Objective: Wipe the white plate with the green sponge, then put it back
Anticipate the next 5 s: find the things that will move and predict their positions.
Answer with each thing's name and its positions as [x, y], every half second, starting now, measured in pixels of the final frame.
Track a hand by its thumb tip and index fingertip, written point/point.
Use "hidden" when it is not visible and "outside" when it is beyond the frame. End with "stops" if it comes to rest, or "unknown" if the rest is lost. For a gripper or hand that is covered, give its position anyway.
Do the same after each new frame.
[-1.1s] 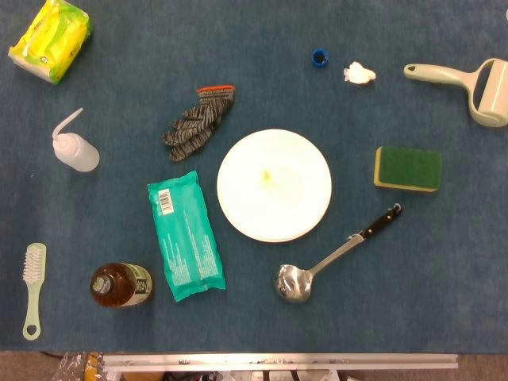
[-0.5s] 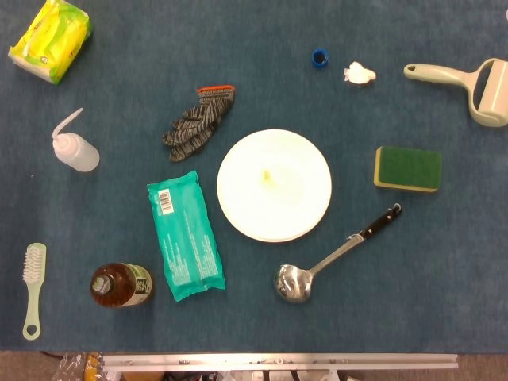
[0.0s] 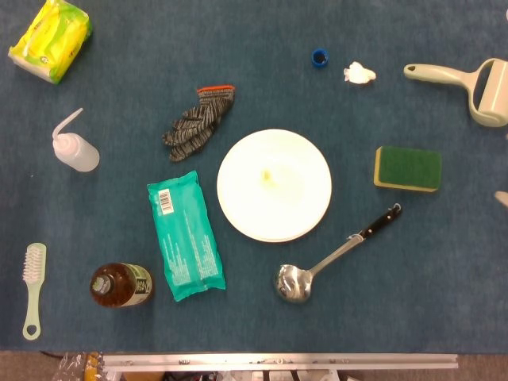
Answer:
green and yellow sponge: [407, 169] [407, 169] [407, 169] [407, 169] [407, 168] [402, 162] [379, 148] [342, 156] [304, 159] [288, 161] [291, 161]
five-fingered robot hand: [497, 194]/[506, 137] [473, 190]/[460, 137] [458, 194]/[449, 139] [436, 195]/[430, 142] [426, 191]/[420, 143] [422, 182]/[415, 141] [403, 165]/[390, 124] [368, 170]/[344, 130] [330, 170]/[302, 134] [313, 169]/[285, 136] [315, 170]/[287, 137]

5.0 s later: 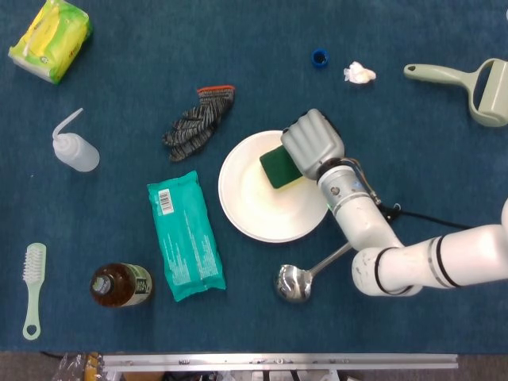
green and yellow sponge: [291, 161] [292, 156] [288, 162] [305, 156] [294, 159] [311, 156] [328, 145] [366, 153] [383, 161] stops
white plate: [275, 187] [271, 185] [274, 184] [283, 181] [283, 181] [283, 181] [285, 177] stops
five-fingered robot hand: [315, 170]/[287, 137] [316, 164]/[287, 132] [313, 170]/[283, 139] [330, 164]/[300, 132] [319, 167]/[289, 133] [336, 164]/[307, 132] [352, 157]/[325, 119] [394, 170]/[366, 122] [424, 177]/[397, 111] [468, 167]/[455, 91] [506, 162]/[506, 91]

